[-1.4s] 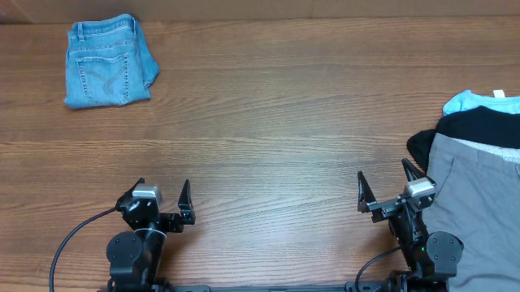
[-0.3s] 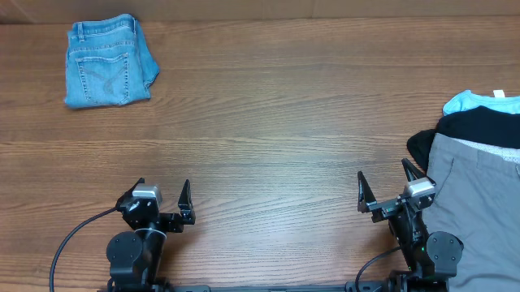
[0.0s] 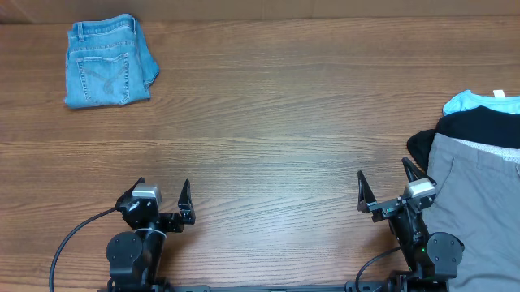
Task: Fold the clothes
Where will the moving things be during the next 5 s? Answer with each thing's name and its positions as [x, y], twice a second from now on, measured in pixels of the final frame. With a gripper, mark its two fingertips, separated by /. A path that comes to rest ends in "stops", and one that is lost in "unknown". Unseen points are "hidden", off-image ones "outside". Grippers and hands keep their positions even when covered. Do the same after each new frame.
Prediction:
robot's left gripper: [144, 179]/[186, 180] [147, 175]/[189, 179] [129, 161]/[176, 159] [138, 153]/[182, 147] [148, 160]/[189, 153] stops
robot's right gripper: [360, 172]/[402, 159] [356, 174]/[395, 162] [372, 156]/[414, 153] [365, 124]/[402, 133] [411, 109]/[444, 132] [418, 129]/[446, 153] [433, 142]/[459, 161] [426, 144]/[455, 163] [440, 148]/[457, 162] [443, 150]/[444, 151] [459, 151]/[461, 153]

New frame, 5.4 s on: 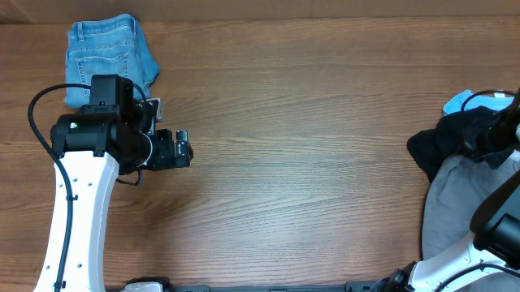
gray shorts: [478, 222] [466, 185] [362, 170] [348, 165] [345, 164] [345, 164] [293, 148] [246, 133] [235, 128] stops
robot's left gripper: [150, 161]/[191, 154] [149, 165]/[190, 156] [90, 132]/[142, 118] [152, 104]/[199, 105] [263, 85]/[296, 96] [274, 102]/[292, 108] [251, 106]/[251, 106] [145, 74]/[162, 69] [147, 51]/[168, 46] [102, 29]/[142, 26] [90, 32]/[139, 30]
robot's right gripper: [463, 150]/[464, 150] [442, 60]/[442, 60] [231, 120]/[259, 109] [316, 60]/[352, 61] [366, 61]/[409, 68] [365, 70]/[408, 77] [366, 71]/[408, 77] [363, 71]/[412, 79] [361, 80]/[401, 93] [335, 131]/[362, 140] [344, 149]/[345, 149]

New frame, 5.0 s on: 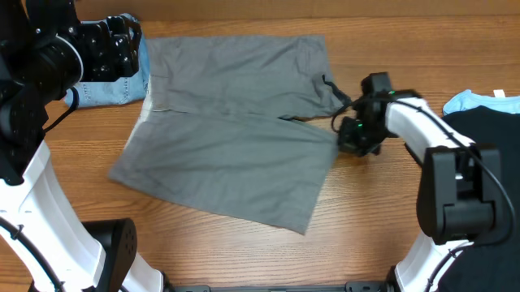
gray shorts: [236, 129] [266, 121] [266, 121] [266, 121] [267, 122] [275, 122] [277, 122] [276, 125] [275, 129] [278, 138] [282, 148]
robot's left gripper: [90, 32]/[139, 30] [99, 44]/[152, 42] [70, 108]/[135, 103] [126, 172]/[172, 162] [139, 188]/[181, 177] [145, 205]/[185, 193] [167, 219]/[192, 206] [183, 212]/[189, 208] [182, 222]/[182, 221] [158, 211]/[158, 211] [153, 219]/[153, 219]
robot's right gripper: [344, 149]/[345, 149] [375, 122]/[396, 135] [384, 125]/[409, 140] [364, 180]/[387, 199] [352, 202]/[355, 206] [381, 188]/[381, 188] [383, 188]/[383, 188] [383, 185]/[384, 185] [388, 187]/[388, 187] [416, 149]/[416, 149] [427, 126]/[427, 126]

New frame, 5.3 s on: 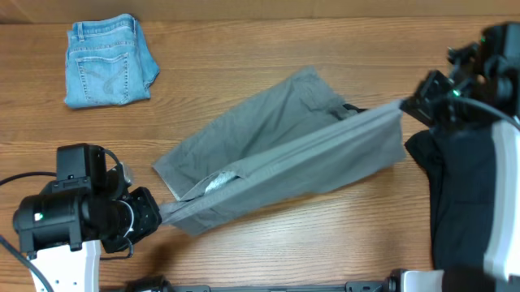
gray shorts: [284, 152] [286, 150] [288, 148] [288, 148] [288, 148] [288, 149] [284, 145] [284, 141] [284, 141] [279, 144] [274, 146]
robot's left gripper: [156, 221]/[157, 220] [135, 206]/[141, 201] [177, 179]/[200, 167] [188, 164]/[207, 155] [202, 156]/[205, 154] [194, 167]/[194, 167] [167, 184]/[169, 183] [137, 191]/[162, 179] [178, 155]/[201, 150] [198, 164]/[199, 164] [178, 165]/[178, 165]
robot's right gripper: [402, 104]/[402, 104] [382, 83]/[382, 83] [380, 84]/[380, 84] [379, 86]/[380, 86] [379, 88]/[380, 88] [380, 82]/[380, 82] [366, 61]/[366, 61] [356, 49]/[378, 60] [365, 83]/[386, 95] [369, 74]/[391, 86] [369, 74]/[391, 85]

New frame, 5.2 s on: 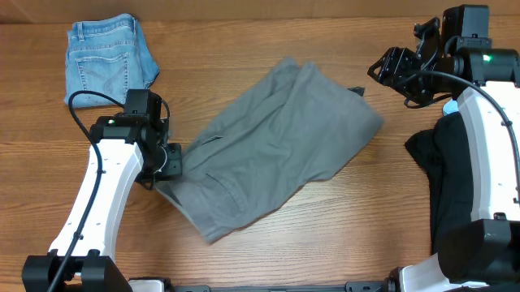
gray shorts: [271, 148] [266, 149] [266, 149] [265, 150] [262, 153] [258, 157] [258, 157] [258, 157] [256, 155] [254, 153] [253, 152]
robot's left gripper: [165, 173]/[167, 173] [147, 171]/[168, 167] [199, 154]/[212, 155] [190, 171]/[203, 171] [177, 169]/[199, 168] [155, 153]/[181, 150] [162, 170]/[182, 167] [139, 153]/[173, 149] [138, 155]/[175, 150] [137, 155]/[175, 150] [144, 157]/[180, 154]
robot's right gripper: [369, 73]/[391, 85] [372, 72]/[401, 87] [358, 117]/[384, 131] [355, 120]/[375, 132] [358, 135]/[359, 135] [382, 150]/[402, 160] [345, 85]/[365, 90] [315, 94]/[338, 98] [306, 92]/[306, 92] [301, 64]/[321, 71] [351, 96]/[375, 110]

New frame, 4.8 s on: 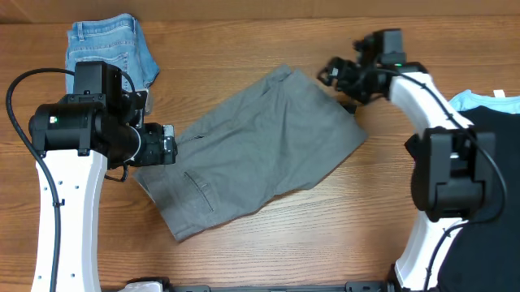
robot's left gripper: [137, 154]/[176, 150] [163, 171]/[195, 168] [159, 181]/[169, 179] [127, 152]/[149, 145] [123, 159]/[153, 151] [118, 176]/[152, 166] [126, 186]/[159, 176] [127, 180]/[160, 170] [136, 189]/[171, 178] [149, 198]/[178, 183] [158, 202]/[175, 192]
robot's right gripper: [323, 79]/[347, 91] [347, 124]/[369, 134] [356, 158]/[356, 158] [355, 115]/[377, 125] [313, 86]/[336, 90] [304, 96]/[326, 100] [303, 88]/[305, 89] [299, 57]/[304, 58] [291, 74]/[305, 78] [314, 105]/[334, 112] [331, 99]/[360, 105]

